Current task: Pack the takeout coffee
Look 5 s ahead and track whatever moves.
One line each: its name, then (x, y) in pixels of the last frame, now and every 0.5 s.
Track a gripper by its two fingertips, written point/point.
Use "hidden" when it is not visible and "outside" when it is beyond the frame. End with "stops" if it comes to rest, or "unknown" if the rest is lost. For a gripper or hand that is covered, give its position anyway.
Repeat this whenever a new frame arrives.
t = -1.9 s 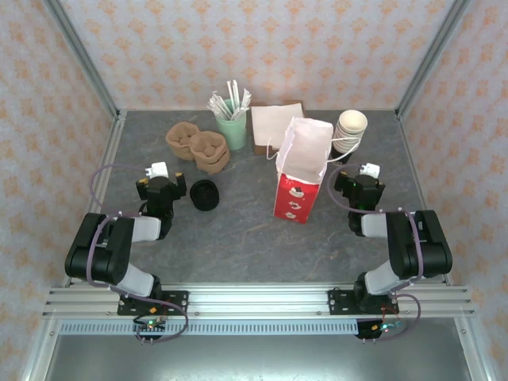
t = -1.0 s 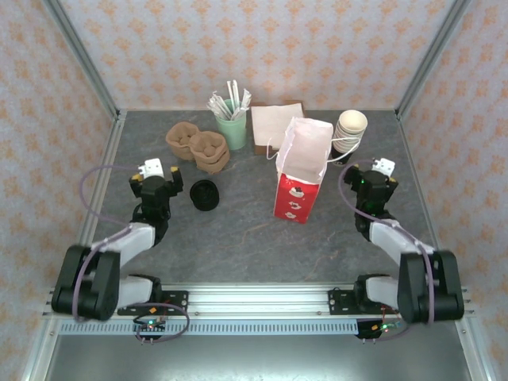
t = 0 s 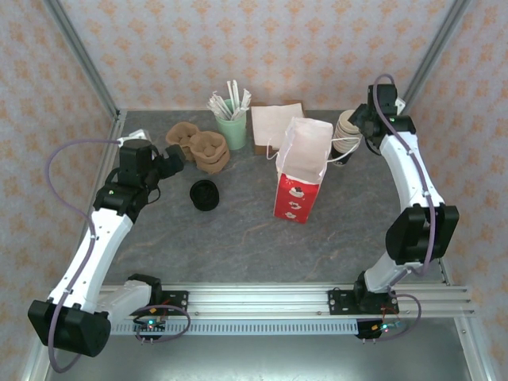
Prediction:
green paper cup: (350, 127) (350, 127) (350, 127) (350, 127) (350, 127) (350, 127) (350, 127) (346, 127) (348, 120) (353, 114) (350, 150)
robot's right gripper: (360, 118)/(377, 132) (359, 120)/(370, 129) (359, 121)/(368, 128) (359, 126)/(366, 131) (360, 126)/(366, 131) (360, 126)/(365, 130) (359, 125)/(364, 130) (359, 128)/(361, 130) (363, 123)/(363, 123) (374, 111)/(374, 111) (407, 108)/(407, 108)

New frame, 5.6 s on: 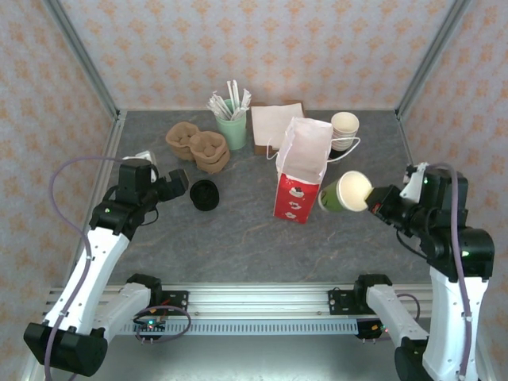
green paper cup: (346, 192) (308, 200) (270, 208) (246, 211) (242, 208) stops
red and white paper bag: (302, 168) (302, 167) (302, 165) (302, 163) (302, 162) (302, 161) (303, 160) (307, 158) stops
robot's left gripper: (151, 185)/(180, 176) (163, 198)/(189, 189) (168, 201)/(192, 191) (179, 203)/(194, 197) (183, 201)/(196, 196) (184, 199)/(197, 194) (184, 199)/(197, 194) (184, 199)/(197, 194) (183, 196)/(197, 191) (186, 196)/(197, 192) (191, 197)/(195, 195)
robot's right gripper: (369, 195)/(369, 195) (326, 219)/(326, 219) (272, 211)/(272, 211) (259, 205)/(259, 205) (259, 203)/(259, 203) (255, 205)/(256, 205) (251, 198)/(262, 199) (271, 188)/(282, 190) (290, 196)/(301, 198) (273, 206)/(283, 208) (268, 208)/(278, 210)

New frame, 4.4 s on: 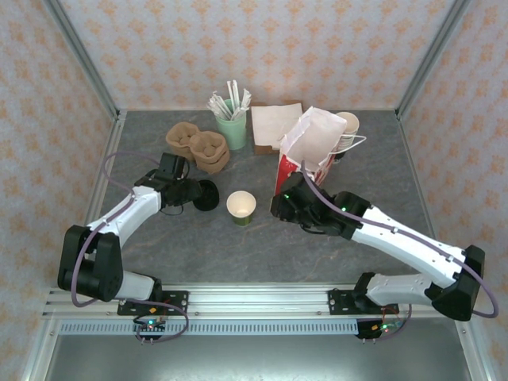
black cup lid: (204, 194) (204, 194) (206, 191) (209, 188) (213, 187) (223, 191) (226, 191) (240, 188) (253, 186) (271, 187) (272, 192)
robot's left gripper: (185, 195)/(196, 191) (190, 197)/(195, 195) (191, 196)/(194, 195) (190, 187)/(193, 186) (199, 189)/(202, 189) (210, 191)/(213, 191) (213, 190)/(216, 190) (211, 190)/(218, 190) (216, 170)/(234, 184) (239, 179)/(250, 201) (257, 193)/(260, 213)
robot's right gripper: (276, 204)/(286, 206) (268, 208)/(278, 210) (266, 205)/(276, 207) (251, 194)/(261, 197) (238, 184)/(248, 186) (234, 186)/(246, 188) (237, 187)/(247, 188) (242, 187)/(243, 187) (262, 182)/(263, 183) (291, 182)/(291, 182) (289, 189)/(289, 189)

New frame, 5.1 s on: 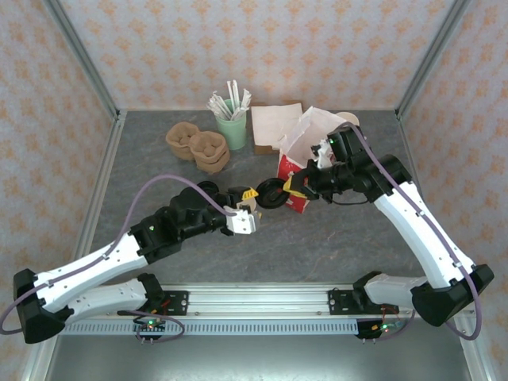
black cup lid: (271, 193) (269, 193) (271, 192) (252, 179) (232, 184) (232, 201) (237, 200) stops
robot's left gripper: (257, 194)/(260, 212) (258, 194)/(260, 206) (259, 198)/(260, 201) (246, 179)/(248, 182) (222, 189)/(224, 190) (222, 203)/(223, 203) (228, 201)/(229, 201) (227, 204)/(229, 203) (227, 205)/(230, 203) (225, 208)/(230, 205) (223, 209)/(229, 205)
robot's right gripper: (288, 189)/(288, 189) (285, 190)/(286, 190) (286, 187)/(287, 188) (298, 178)/(306, 184) (266, 204)/(274, 206) (253, 205)/(262, 209) (255, 198)/(268, 203) (250, 197)/(264, 203) (248, 196)/(262, 202) stops

